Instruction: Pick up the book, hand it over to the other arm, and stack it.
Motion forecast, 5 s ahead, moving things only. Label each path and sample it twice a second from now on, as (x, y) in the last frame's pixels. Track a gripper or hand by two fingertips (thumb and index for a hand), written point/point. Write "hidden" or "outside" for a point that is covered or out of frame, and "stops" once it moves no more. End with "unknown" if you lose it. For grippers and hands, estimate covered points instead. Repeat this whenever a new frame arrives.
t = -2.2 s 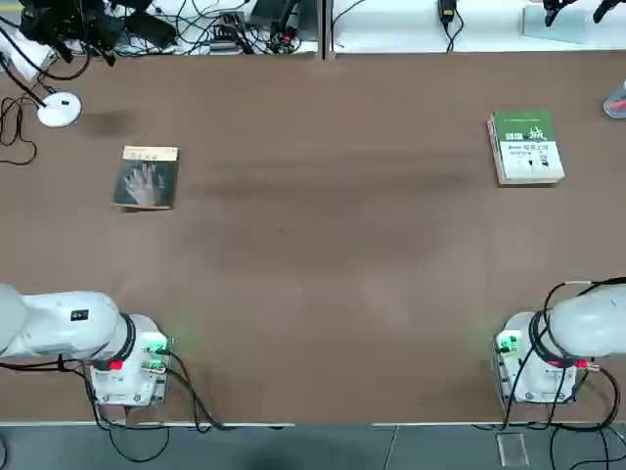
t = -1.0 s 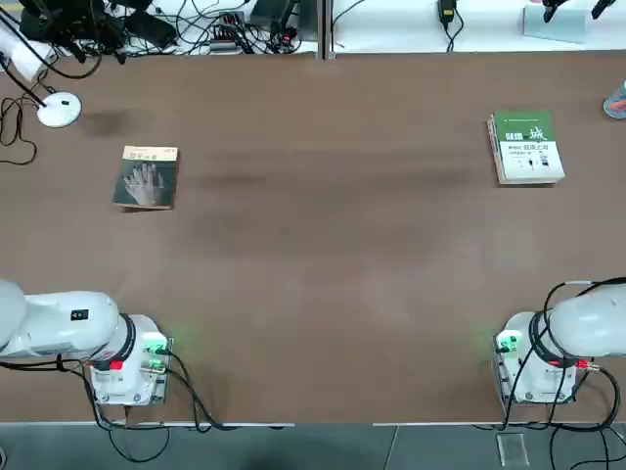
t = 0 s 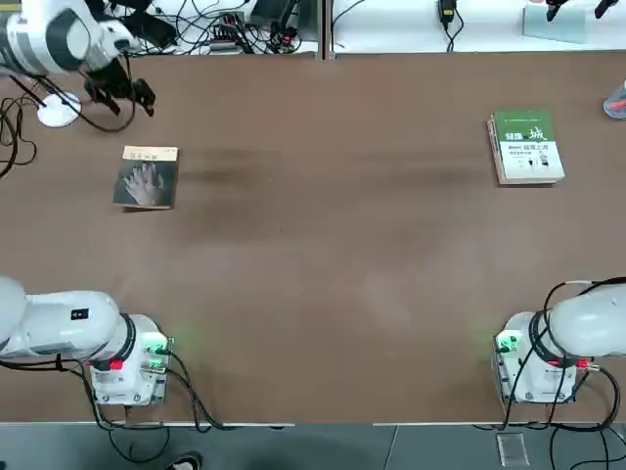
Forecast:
left gripper: (117, 114)/(152, 116) (108, 132)/(139, 135) (86, 140)/(117, 143) (82, 150)/(109, 151) (85, 163)/(108, 162) (87, 172)/(106, 170) (91, 179)/(109, 176) (92, 179)/(109, 175) (94, 177)/(110, 173) (101, 178)/(115, 172) (105, 176)/(117, 169)
human hand: outside (39, 466)/(52, 454) (54, 463)/(71, 448) outside outside outside outside outside outside outside outside

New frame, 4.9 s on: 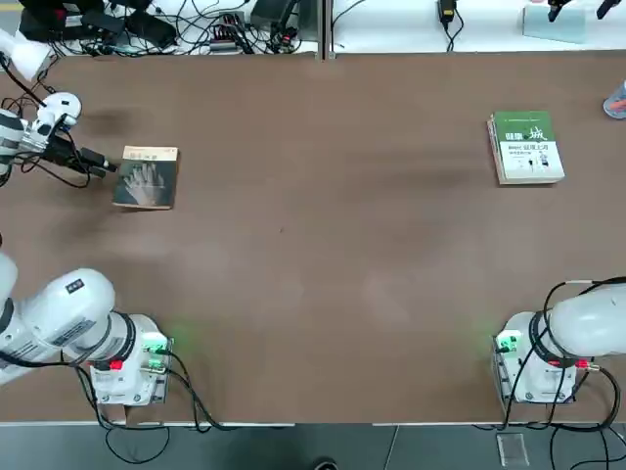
left gripper: (104, 176)/(116, 169) (109, 174)/(121, 166) (113, 171)/(125, 163) (115, 170)/(127, 161) (118, 168)/(128, 160) (120, 167)/(130, 159) (122, 168)/(133, 161) (124, 169)/(135, 161) (125, 169)/(136, 161) (129, 169)/(137, 162) (133, 167)/(137, 164)

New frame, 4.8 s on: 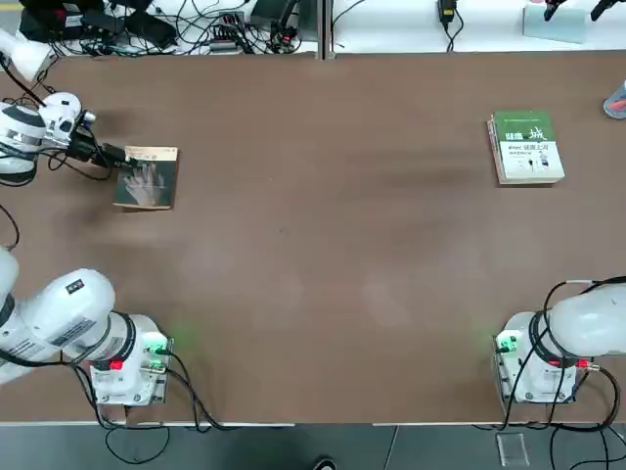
dark book with hand on cover: (147, 178) (150, 177) (151, 177) (153, 177) (153, 175) (158, 162) (165, 139) (197, 117) (228, 94) (266, 74) (313, 66)
left gripper: (132, 167)/(137, 164) (134, 166)/(136, 164) (134, 165)/(136, 163) (134, 164)/(136, 161) (134, 160)/(136, 157) (138, 145)/(140, 142) (146, 118)/(148, 116) (177, 93)/(179, 90) (208, 67)/(210, 64) (245, 45)/(247, 42) (291, 39)/(293, 36)
right gripper: (546, 21)/(593, 20) (546, 21)/(593, 20) (547, 21)/(594, 20) (548, 21)/(595, 21) (548, 21)/(595, 21) (547, 21)/(594, 21) (547, 21)/(594, 21) (541, 22)/(586, 23) (536, 23)/(579, 26) (528, 23)/(569, 30) (516, 24)/(551, 40)

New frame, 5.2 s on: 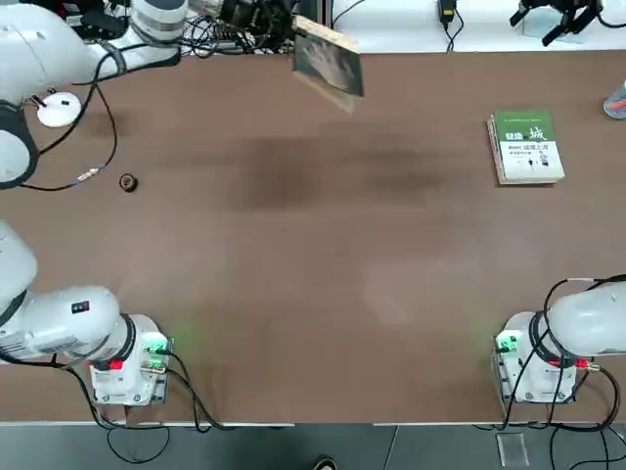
dark book with hand on cover: (329, 63) (354, 69) (377, 72) (391, 71) (398, 74) (405, 76) (412, 78) (414, 80) stops
left gripper: (305, 36)/(307, 33) (331, 41)/(333, 38) (352, 47)/(354, 44) (367, 46)/(369, 43) (374, 48)/(376, 46) (381, 51)/(383, 48) (387, 53)/(389, 50) (389, 55)/(391, 52) stops
right gripper: (512, 24)/(544, 44) (499, 32)/(519, 63) (490, 40)/(499, 75) (489, 55)/(489, 91) (478, 60)/(474, 96) (467, 66)/(459, 101) (460, 69)/(448, 104) (467, 65)/(452, 100) (462, 68)/(448, 102) (453, 72)/(443, 106) (444, 71)/(441, 107)

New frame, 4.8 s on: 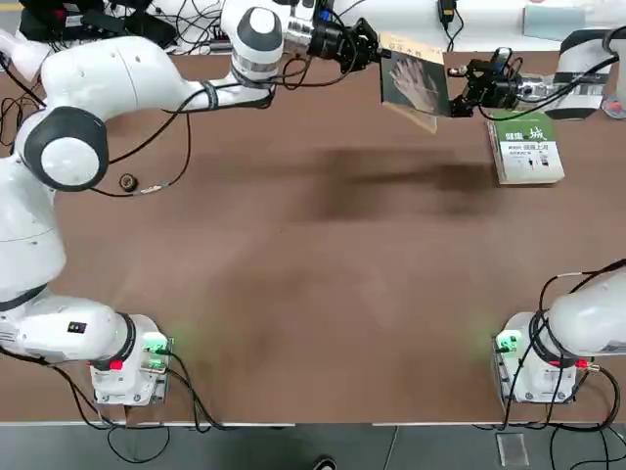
dark book with hand on cover: (415, 80) (419, 82) (419, 82) (416, 81) (420, 81) (429, 82) (474, 92) (518, 102) (534, 107) (550, 114) (553, 117)
left gripper: (390, 57)/(392, 54) (394, 59)/(396, 56) (394, 59)/(396, 56) (393, 59)/(395, 55) (390, 61)/(395, 52) (383, 65)/(397, 41) (360, 60)/(376, 36) (336, 55)/(355, 31) (303, 64)/(326, 51) (267, 58)/(291, 50) (234, 61)/(259, 59)
right gripper: (447, 71)/(441, 108) (440, 70)/(440, 106) (430, 79)/(435, 94) (427, 83)/(431, 88) (432, 82)/(435, 86) (446, 80)/(448, 84) (489, 87)/(492, 91) (532, 93)/(535, 97) (545, 98)/(548, 102) (560, 104)/(562, 108) (563, 109)/(566, 113)

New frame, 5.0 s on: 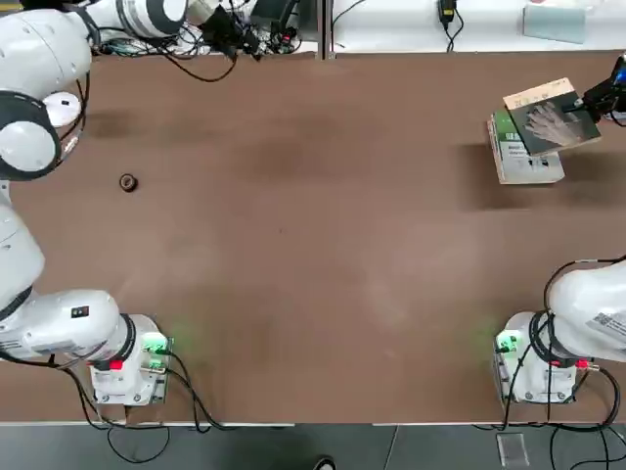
dark book with hand on cover: (553, 117) (552, 127) (551, 133) (550, 135) (549, 135) (547, 136) (545, 134) (543, 132) (541, 132) stops
left gripper: (234, 61)/(259, 59) (196, 63)/(226, 65) (160, 66)/(193, 71) (133, 75)/(167, 79) (120, 88)/(156, 92) (103, 93)/(141, 97) (85, 89)/(125, 92) (67, 84)/(110, 87) stops
right gripper: (563, 109)/(566, 113) (562, 118)/(565, 122) (561, 125)/(564, 129) (559, 126)/(561, 130) (559, 126)/(561, 130) (557, 127)/(560, 131) (560, 124)/(565, 132) (564, 121)/(570, 132) (562, 121)/(569, 132) stops

